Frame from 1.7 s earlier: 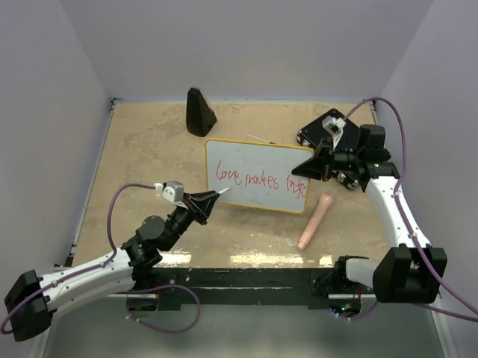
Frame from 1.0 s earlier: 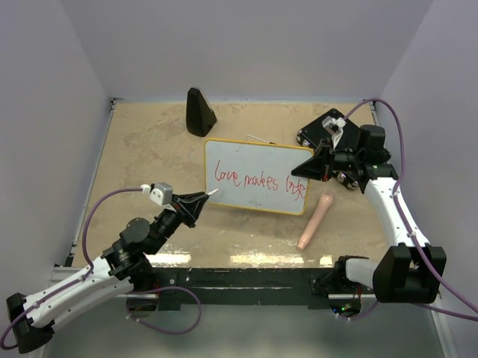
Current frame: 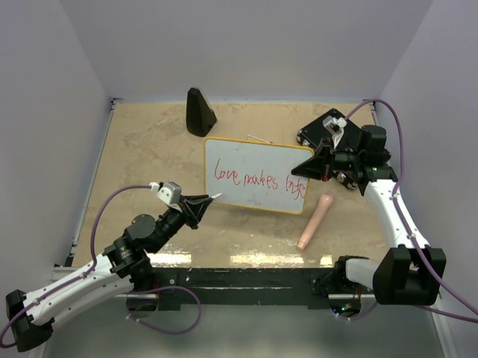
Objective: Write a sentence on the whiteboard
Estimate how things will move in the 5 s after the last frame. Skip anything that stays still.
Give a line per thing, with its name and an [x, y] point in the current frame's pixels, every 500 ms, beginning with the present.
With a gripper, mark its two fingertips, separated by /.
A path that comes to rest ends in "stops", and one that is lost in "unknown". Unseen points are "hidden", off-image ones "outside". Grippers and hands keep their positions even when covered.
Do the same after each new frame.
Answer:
white marker with red tip: [210, 198] [210, 197] [210, 195] [210, 196] [212, 198] [215, 190] [216, 189] [215, 193] stops
robot's left gripper: [209, 196]/[211, 197] [209, 196]/[211, 197] [207, 192]/[210, 193] [209, 192]/[211, 193] [211, 196]/[213, 197] [213, 187]/[216, 188] [216, 186]/[218, 187] [214, 188]/[216, 189] [216, 194]/[218, 195] [218, 195]/[219, 196] [215, 191]/[217, 192]

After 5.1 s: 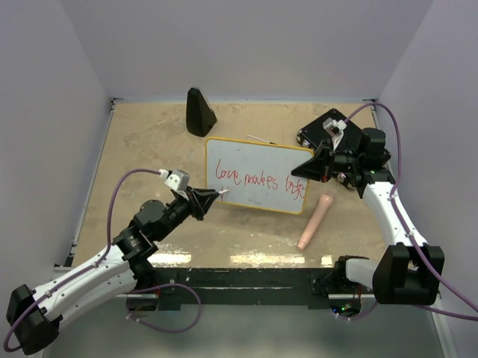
white marker with red tip: [216, 194] [216, 194] [216, 198] [216, 199] [218, 198] [219, 197] [218, 197] [217, 200] [220, 194] [218, 182] [222, 195]
robot's left gripper: [215, 191]/[217, 192] [215, 190]/[217, 191] [216, 194]/[217, 196] [215, 196]/[217, 197] [215, 195]/[217, 196] [218, 194]/[220, 195] [218, 193]/[220, 194] [217, 197]/[218, 198] [223, 192]/[225, 193] [217, 177]/[219, 178] [222, 193]/[224, 194]

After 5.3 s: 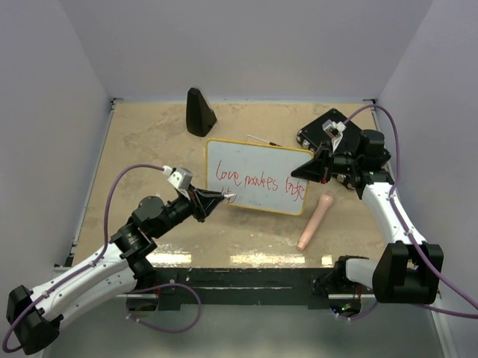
white marker with red tip: [221, 197] [220, 196] [223, 197] [226, 198] [227, 197] [228, 197] [229, 195] [230, 192] [229, 193] [228, 196] [227, 199]
robot's left gripper: [221, 194]/[223, 195] [220, 193]/[221, 194] [224, 194]/[226, 195] [225, 194]/[226, 195] [220, 193]/[222, 194] [224, 199]/[226, 200] [228, 191]/[229, 192] [230, 189]/[232, 190] [229, 189]/[231, 190] [228, 197]/[230, 198] [227, 197]/[228, 198]

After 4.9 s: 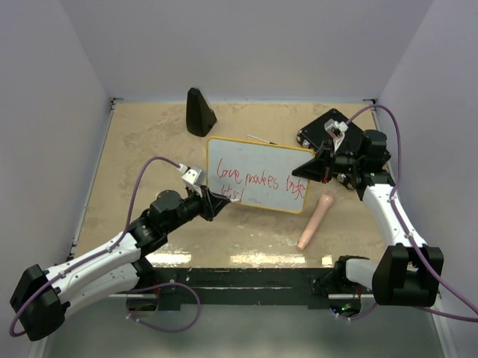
white marker with red tip: [227, 200] [228, 196] [233, 192] [234, 197] [238, 200] [233, 181] [227, 182] [221, 183] [248, 202] [249, 199] [251, 200]
robot's left gripper: [227, 197]/[229, 199] [228, 193]/[230, 194] [234, 188]/[235, 189] [233, 194]/[235, 195] [238, 196]/[239, 198] [233, 177]/[234, 179] [202, 165]/[205, 167] [219, 178]/[220, 179] [250, 201]/[252, 202] [250, 197]/[252, 198] [250, 196]/[252, 197]

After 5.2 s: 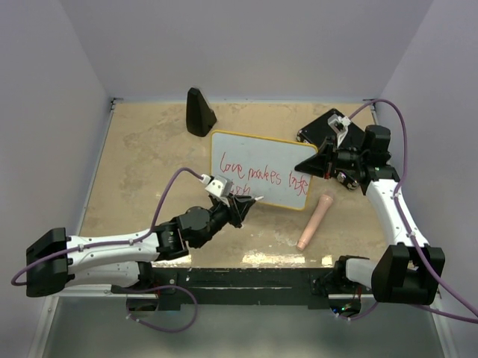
yellow-framed whiteboard: [262, 170] [267, 163] [274, 153] [280, 152] [282, 151] [282, 150] [282, 151] [281, 151] stops
white marker with red tip: [252, 200] [242, 182] [224, 168] [228, 180] [245, 183] [249, 182] [255, 180] [254, 179] [254, 184] [249, 184] [245, 186]
robot's left gripper: [252, 197]/[254, 198] [231, 158]/[233, 158] [223, 164]/[225, 165] [228, 176]/[230, 178] [245, 181]/[247, 183] [248, 179]/[251, 181] [254, 178]/[256, 180] [254, 176]/[256, 177] [253, 182]/[255, 183] [252, 182]/[254, 184] [245, 182]/[247, 184]
robot's right gripper: [296, 166]/[296, 166] [297, 159]/[297, 158] [308, 154]/[308, 154] [312, 156]/[313, 156] stops

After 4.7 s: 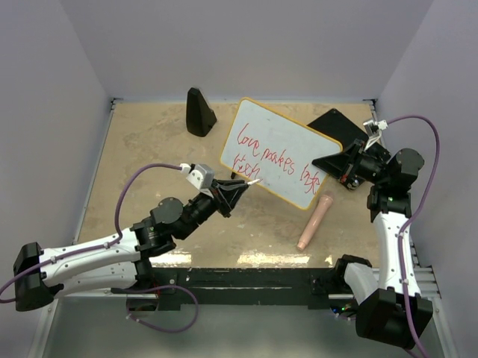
white marker with red tip: [246, 184] [244, 188] [247, 189] [257, 187] [261, 186] [261, 185] [262, 183] [261, 185] [260, 188] [260, 189] [261, 184]
robot's left gripper: [245, 182]/[247, 183] [244, 185]/[246, 186] [249, 187]/[251, 188] [262, 183]/[265, 185] [261, 183]/[264, 185] [261, 183]/[263, 185] [262, 180]/[265, 182] [262, 182]/[264, 183] [260, 187]/[262, 189] [258, 187]/[260, 188] [261, 181]/[263, 182]

